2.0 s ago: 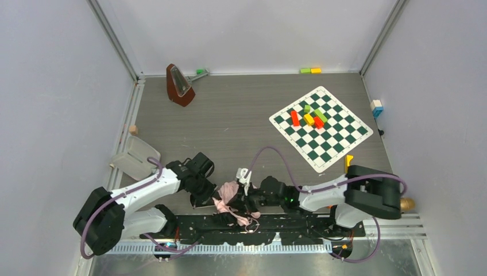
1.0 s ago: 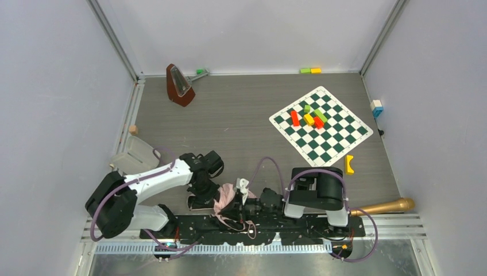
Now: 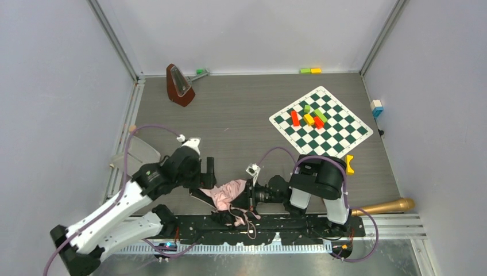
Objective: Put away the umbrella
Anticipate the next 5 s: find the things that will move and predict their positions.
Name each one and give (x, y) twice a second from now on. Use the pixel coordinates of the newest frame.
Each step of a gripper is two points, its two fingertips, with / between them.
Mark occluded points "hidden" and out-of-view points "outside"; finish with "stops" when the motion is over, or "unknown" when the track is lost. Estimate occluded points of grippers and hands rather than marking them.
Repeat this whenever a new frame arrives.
pink and black folded umbrella: (225, 202) (226, 202) (227, 202) (229, 202) (234, 202) (243, 201) (248, 208) stops
robot's left gripper: (193, 179)/(215, 181) (215, 175)/(215, 203) (223, 187)/(212, 209) (230, 187)/(215, 205) (227, 199)/(226, 200) (237, 204)/(236, 206) (249, 204)/(249, 206) (250, 212)/(250, 213) (252, 215)/(253, 216) (249, 217)/(249, 217) (243, 213)/(244, 213)
robot's right gripper: (231, 204)/(232, 203) (229, 204)/(229, 204) (229, 205)/(229, 205) (229, 205)/(229, 205) (236, 205)/(236, 205) (253, 191)/(253, 191) (261, 189)/(261, 189) (263, 197)/(263, 197) (261, 203)/(261, 202) (254, 211)/(255, 210) (249, 211)/(249, 211)

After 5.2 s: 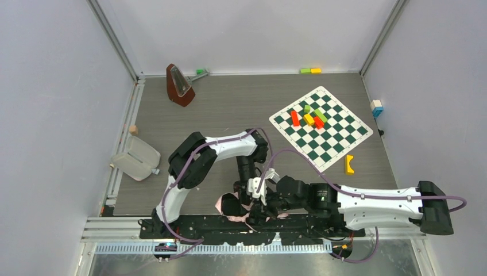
pink and black folded umbrella: (248, 209) (252, 207) (253, 206) (253, 206) (254, 206) (256, 206) stops
robot's left gripper: (243, 211)/(244, 211) (248, 207)/(249, 207) (250, 206)/(251, 206) (249, 207)/(250, 207) (249, 207)/(250, 208) (254, 205)/(255, 206) stops
robot's right gripper: (249, 213)/(249, 213) (250, 222)/(250, 222) (249, 219)/(249, 219) (247, 223)/(247, 223) (248, 221)/(248, 220) (238, 226)/(242, 221) (242, 216)/(251, 206) (255, 225)/(267, 207) (257, 212)/(266, 201) (283, 212)/(286, 209) (283, 218)/(293, 212)

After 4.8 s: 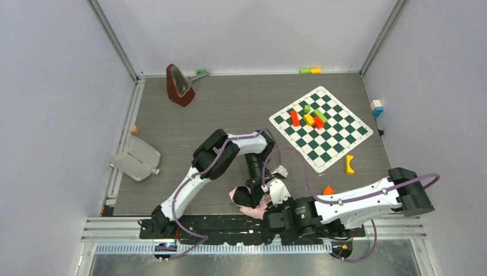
robot's right gripper: (283, 217)/(290, 212) (281, 198)/(291, 194) (275, 210)/(282, 207) (282, 185)/(292, 189) (279, 188)/(284, 193) (279, 190)/(284, 195) (273, 191)/(278, 196) (268, 188)/(273, 193) (268, 189)/(268, 190) (268, 190)/(268, 190) (264, 191)/(264, 191)

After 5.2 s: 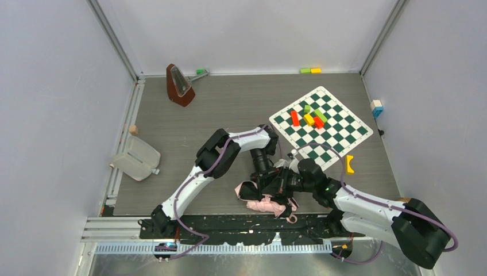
robot's left gripper: (262, 201)/(263, 201) (265, 199)/(266, 199) (266, 199)/(267, 199) (269, 198)/(270, 198) (270, 197)/(271, 197) (270, 197)/(271, 197) (271, 197)/(272, 197) (272, 197)/(272, 197) (273, 197)/(273, 197) (272, 196)/(273, 196) (257, 187)/(257, 187)
robot's right gripper: (261, 193)/(261, 193) (262, 197)/(263, 197) (261, 204)/(262, 204) (262, 206)/(262, 206) (259, 206)/(259, 205) (257, 206)/(258, 205) (261, 208)/(261, 208) (255, 212)/(260, 209) (257, 218)/(265, 217) (258, 213)/(280, 210) (274, 174)/(294, 170)

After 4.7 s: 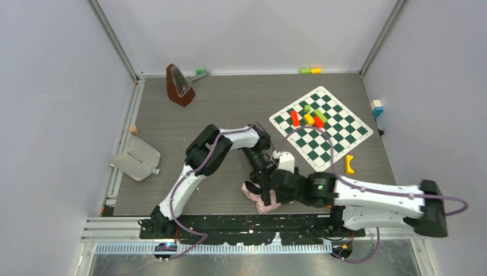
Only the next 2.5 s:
pink and black folded umbrella: (266, 197) (262, 190) (257, 180) (252, 171) stops
robot's left gripper: (267, 195)/(268, 195) (245, 165)/(258, 167) (205, 146)/(224, 156) (167, 155)/(191, 153) (157, 157)/(181, 153) (150, 153)/(170, 148)
robot's right gripper: (263, 196)/(285, 191) (279, 173)/(300, 170) (298, 130)/(322, 130) (294, 137)/(316, 134) (309, 141)/(333, 141) (319, 140)/(339, 141)

